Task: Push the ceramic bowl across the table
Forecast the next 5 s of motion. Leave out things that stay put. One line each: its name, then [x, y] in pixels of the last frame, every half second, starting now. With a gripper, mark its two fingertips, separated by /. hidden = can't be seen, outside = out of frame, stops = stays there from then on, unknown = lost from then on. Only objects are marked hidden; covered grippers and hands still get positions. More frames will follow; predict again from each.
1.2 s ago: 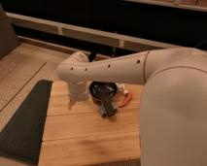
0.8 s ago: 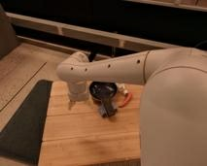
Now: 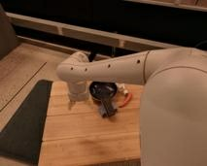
black ceramic bowl: [103, 90] [103, 90] [103, 90] [103, 90] [103, 90] [103, 90] [103, 90] [103, 90] [102, 90] [95, 88] [88, 86]
small white jar: hidden hidden hidden [82, 82] [82, 82] [82, 82] [82, 82] [82, 82] [82, 82] [77, 81] [70, 79]
robot's right gripper: [72, 109]/[92, 107] [72, 109]/[92, 107] [72, 109]/[92, 107] [90, 99]/[109, 99] [96, 95]/[115, 96] [102, 95]/[120, 96] [115, 95]/[132, 95] [124, 97]/[139, 97] [122, 102]/[137, 101] [112, 92]/[126, 92] [101, 89]/[116, 90]

